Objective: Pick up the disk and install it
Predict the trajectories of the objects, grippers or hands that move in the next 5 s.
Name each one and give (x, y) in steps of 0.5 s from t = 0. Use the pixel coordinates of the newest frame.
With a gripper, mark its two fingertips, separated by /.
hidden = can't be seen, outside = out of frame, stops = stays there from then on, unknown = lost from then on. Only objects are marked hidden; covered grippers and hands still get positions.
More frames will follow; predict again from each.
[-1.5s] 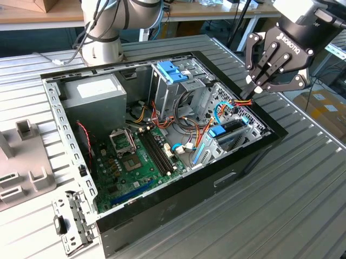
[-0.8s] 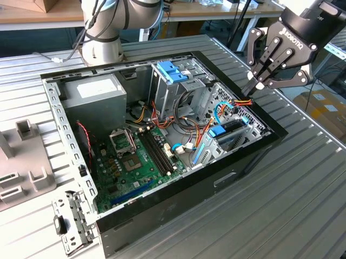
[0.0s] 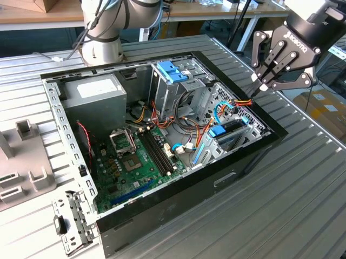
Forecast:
gripper: (251, 92)/(251, 92) (250, 96)/(251, 96) (255, 96)/(256, 96) (260, 95)/(261, 95) (261, 95)/(261, 95) (265, 94)/(265, 94) (270, 92)/(270, 93) (270, 93)/(270, 93) (270, 94)/(270, 94) (274, 92)/(275, 92) (275, 91)/(275, 92)

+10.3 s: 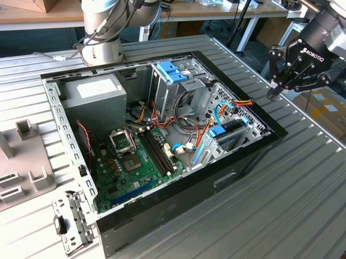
gripper: (271, 94)/(271, 94) (271, 94)/(271, 94) (271, 95)/(271, 95) (271, 95)/(271, 95) (268, 92)/(269, 92) (267, 92)/(267, 92) (266, 93)/(266, 93) (266, 94)/(266, 94) (265, 94)/(266, 94) (262, 93)/(269, 95) (260, 93)/(270, 96)

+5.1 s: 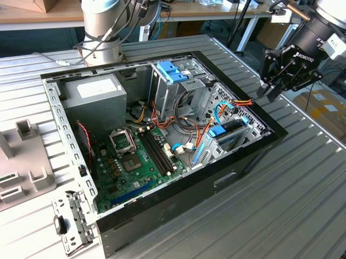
gripper: (260, 93)/(270, 96) (260, 94)/(270, 97) (254, 95)/(264, 98) (250, 96)/(259, 99) (249, 98)/(259, 100) (250, 99)/(260, 101) (250, 99)/(260, 101) (252, 99)/(258, 101) (254, 100)/(256, 101) (254, 100)/(256, 101) (255, 97)/(258, 98)

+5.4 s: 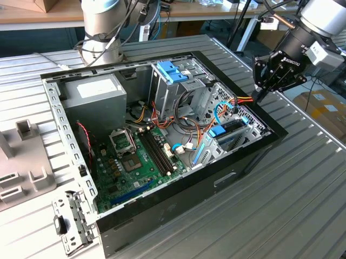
multicolored SATA power cable: (225, 108) (225, 108) (225, 108) (224, 108) (222, 109) (221, 110) (219, 110) (217, 111) (215, 112) stops
gripper: (256, 96)/(258, 97) (256, 95)/(258, 96) (255, 95)/(258, 96) (254, 96)/(256, 97) (252, 97)/(254, 98) (249, 98)/(252, 99) (246, 99)/(249, 100) (243, 100)/(246, 101) (240, 102)/(243, 102) (238, 103)/(241, 103) (236, 103)/(239, 104)

